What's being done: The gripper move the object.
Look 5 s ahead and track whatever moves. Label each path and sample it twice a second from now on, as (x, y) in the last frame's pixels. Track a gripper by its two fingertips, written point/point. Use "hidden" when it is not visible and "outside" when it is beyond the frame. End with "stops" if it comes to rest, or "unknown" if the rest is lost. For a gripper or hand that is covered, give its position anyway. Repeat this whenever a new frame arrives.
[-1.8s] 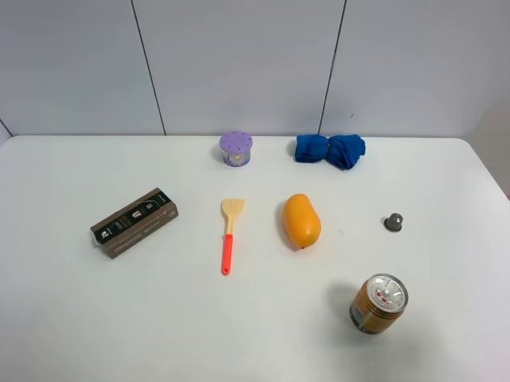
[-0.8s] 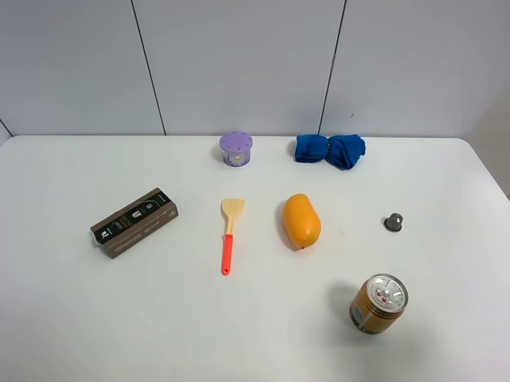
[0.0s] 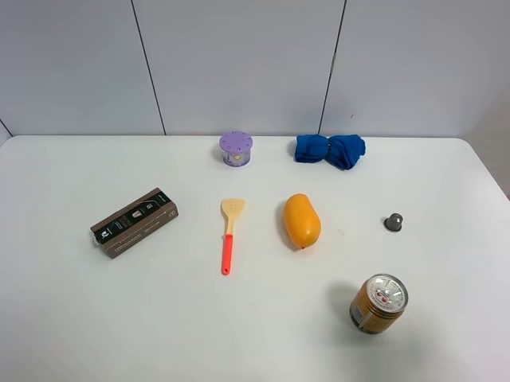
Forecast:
black robot gripper: outside outside outside (454, 170)/(503, 174) (414, 193)/(479, 196) (390, 206)/(447, 206) (370, 211)/(422, 207) (368, 218)/(419, 214) (366, 224)/(417, 220) (372, 228)/(408, 226) (380, 230)/(398, 230)

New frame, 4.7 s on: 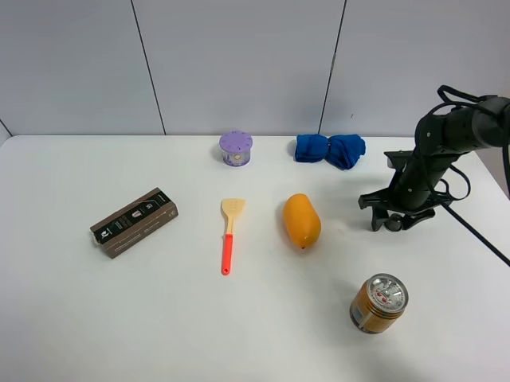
small dark coffee capsule: (394, 223) (393, 217) (399, 190) hidden hidden (261, 145) (261, 155) (261, 171) (261, 186) stops
black robot gripper: (375, 230)/(404, 228) (383, 224)/(397, 224) (391, 197)/(405, 197) (365, 168)/(377, 167) (315, 134)/(329, 131) (271, 148)/(283, 144) (256, 164)/(266, 159) (256, 181)/(266, 176) (255, 197)/(267, 190) (248, 201)/(279, 179) (263, 146)/(313, 120)

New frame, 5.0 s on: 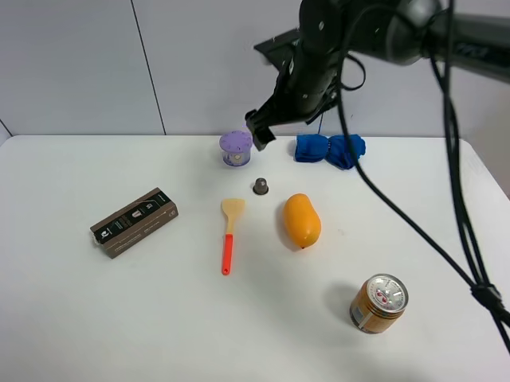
black robot gripper: (260, 150)/(308, 123) (303, 108)/(363, 76) (388, 83)/(459, 54) (474, 94)/(508, 75) outside outside outside outside outside outside outside

